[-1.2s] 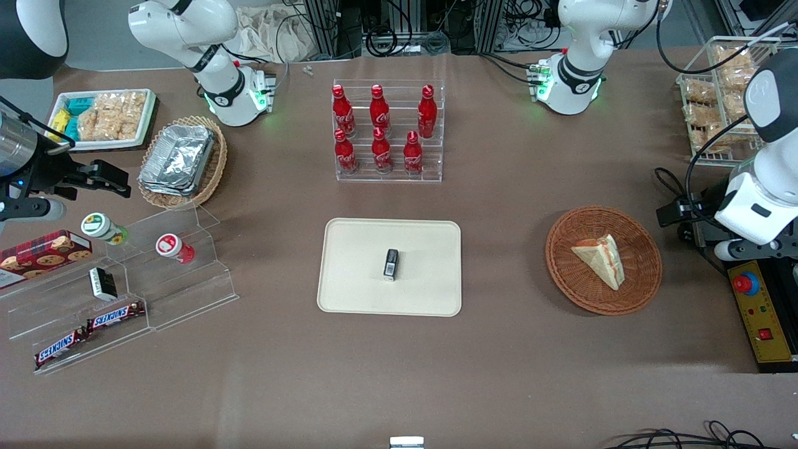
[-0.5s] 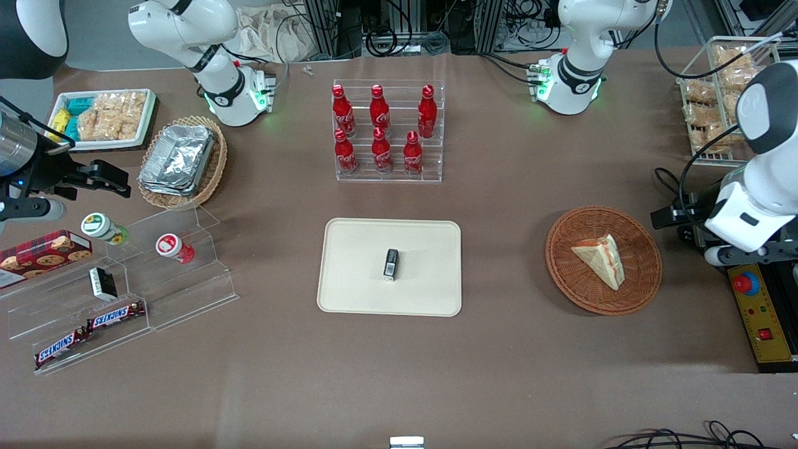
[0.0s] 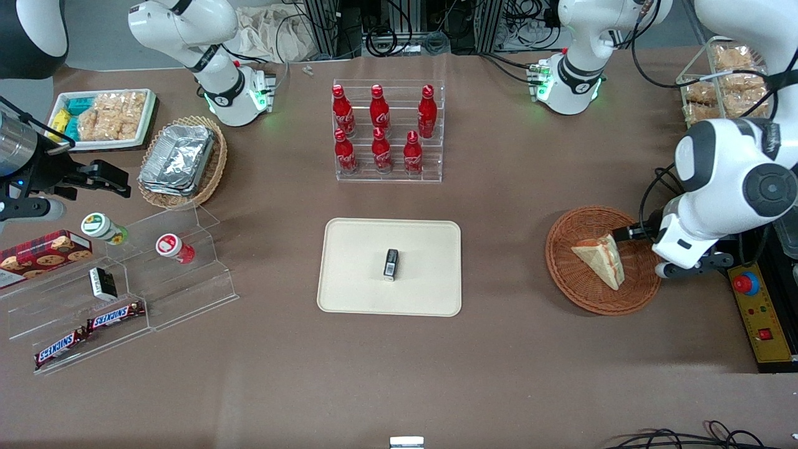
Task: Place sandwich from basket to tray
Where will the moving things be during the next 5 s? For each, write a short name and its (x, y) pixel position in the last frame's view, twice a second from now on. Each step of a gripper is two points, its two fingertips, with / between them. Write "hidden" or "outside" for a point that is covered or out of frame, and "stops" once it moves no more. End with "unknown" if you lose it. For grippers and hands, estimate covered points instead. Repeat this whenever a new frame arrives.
triangular wrapped sandwich: (601, 259) (601, 259) (602, 258) (605, 254) (632, 239) (585, 227) (496, 239) (464, 260) (446, 269) stops
gripper: (621, 242)/(660, 234) (607, 264)/(637, 246) (594, 266)/(619, 247) (604, 256)/(615, 248) (636, 236)/(644, 231) (581, 217)/(589, 215) (494, 218)/(502, 218) (452, 248)/(458, 248) (441, 263)/(447, 263) (435, 262)/(455, 261) (494, 248)/(535, 246)

